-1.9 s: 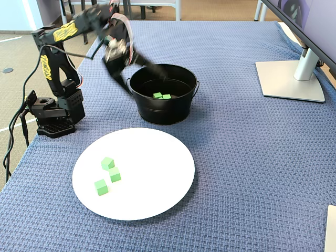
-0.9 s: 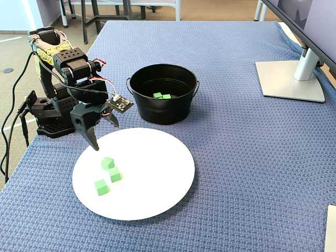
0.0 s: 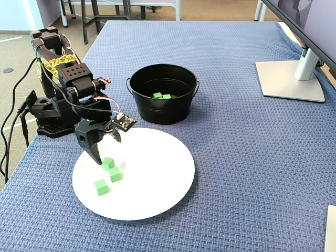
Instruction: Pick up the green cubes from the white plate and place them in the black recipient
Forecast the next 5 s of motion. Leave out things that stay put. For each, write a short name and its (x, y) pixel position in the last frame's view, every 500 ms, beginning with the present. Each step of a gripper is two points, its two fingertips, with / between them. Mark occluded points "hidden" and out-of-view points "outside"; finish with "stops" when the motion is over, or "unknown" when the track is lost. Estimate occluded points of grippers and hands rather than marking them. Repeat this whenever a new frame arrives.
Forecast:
green cube: (108, 163) (108, 163) (108, 163) (111, 154) (116, 139) (127, 117) (153, 80) hidden hidden hidden hidden
gripper: (103, 165)/(118, 151) (100, 169)/(116, 155) (102, 174)/(118, 160) (104, 175)/(112, 167) (106, 169)/(107, 167) (123, 125)/(125, 124) (159, 85)/(160, 83) (163, 96)/(171, 91) (160, 90)/(180, 78) (124, 158)/(145, 149) (112, 174)/(132, 165)

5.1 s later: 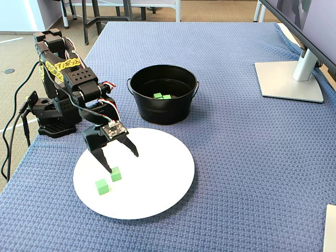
gripper: (112, 174)/(132, 165) (106, 177)/(127, 168) (105, 182)/(125, 174) (106, 185)/(125, 177) (109, 184)/(109, 184) (109, 178)/(109, 178) (107, 170)/(129, 164) (105, 171)/(126, 170) (103, 172)/(123, 172) (99, 175)/(119, 175) (101, 179)/(118, 178)

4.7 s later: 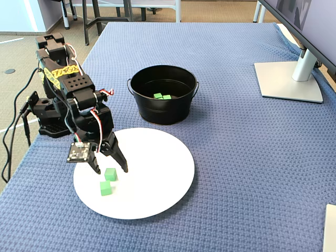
green cube: (110, 175) (110, 175) (107, 174) (114, 153) (139, 111) (162, 75) hidden hidden hidden hidden hidden
gripper: (100, 176)/(119, 176) (101, 180)/(118, 179) (101, 181)/(104, 181) (104, 168)/(106, 168) (137, 115)/(139, 115) (163, 79)/(165, 78) (167, 81)/(184, 72) (130, 137)/(145, 132) (106, 182)/(122, 176) (104, 178)/(121, 172) (95, 183)/(112, 176)

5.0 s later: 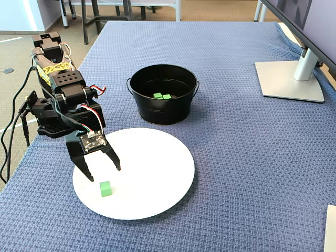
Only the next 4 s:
green cube: (106, 188) (106, 188) (103, 186) (100, 182) (123, 138) (148, 89) hidden hidden hidden
gripper: (95, 183)/(112, 176) (93, 192)/(109, 185) (96, 198)/(112, 192) (96, 198)/(98, 197) (109, 155)/(111, 154) (155, 82)/(157, 81) (154, 88)/(164, 83) (136, 74)/(137, 73) (108, 96)/(108, 96)

